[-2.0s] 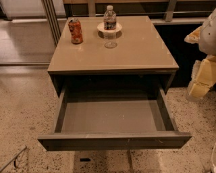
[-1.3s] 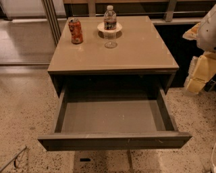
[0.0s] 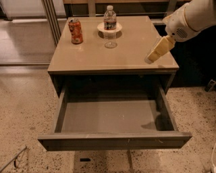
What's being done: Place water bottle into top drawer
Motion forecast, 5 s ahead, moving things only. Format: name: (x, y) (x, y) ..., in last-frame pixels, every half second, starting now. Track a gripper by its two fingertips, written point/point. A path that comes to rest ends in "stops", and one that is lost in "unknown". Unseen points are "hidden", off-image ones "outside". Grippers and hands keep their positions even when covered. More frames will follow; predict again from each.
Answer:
robot gripper: (147, 61)/(163, 21) (145, 58)/(163, 19) (140, 49)/(163, 15) (131, 39)/(155, 10) (122, 32)/(145, 8) (122, 32)/(145, 8) (119, 32)/(142, 9) (112, 32)/(136, 9) (106, 32)/(130, 10) (99, 34)/(124, 12) (95, 33)/(120, 13)

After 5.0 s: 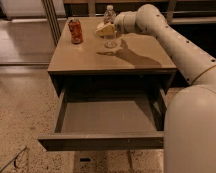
clear plastic water bottle: (110, 27) (110, 27) (110, 27) (110, 27) (109, 26) (111, 25) (112, 23) (114, 22) (113, 22) (116, 22) (117, 29)
robot gripper: (95, 33)/(120, 13) (94, 33)/(120, 14) (96, 31)/(114, 16) (99, 29)/(107, 19) (100, 28)/(104, 21) (101, 26)/(105, 19) (102, 25)/(107, 18) (103, 24)/(108, 16) (102, 25)/(107, 17) (104, 25)/(109, 15) (104, 31)/(110, 21)

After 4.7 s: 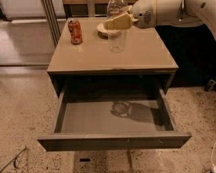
clear plastic water bottle: (117, 22) (117, 32) (118, 42) (118, 54) (121, 86) (121, 88) (120, 88) (119, 88) (119, 91) (120, 96) (120, 100)
robot gripper: (105, 25)/(110, 14) (104, 34)/(110, 24) (104, 44)/(109, 33) (104, 55)/(109, 45) (109, 89)/(112, 78) (108, 90)/(112, 79) (108, 92)/(110, 81) (109, 93)/(110, 82) (110, 96)/(110, 85) (111, 100)/(111, 89) (112, 104)/(113, 94)

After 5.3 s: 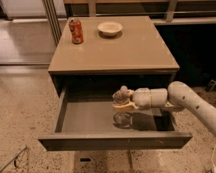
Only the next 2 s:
clear plastic water bottle: (121, 103) (121, 106) stops

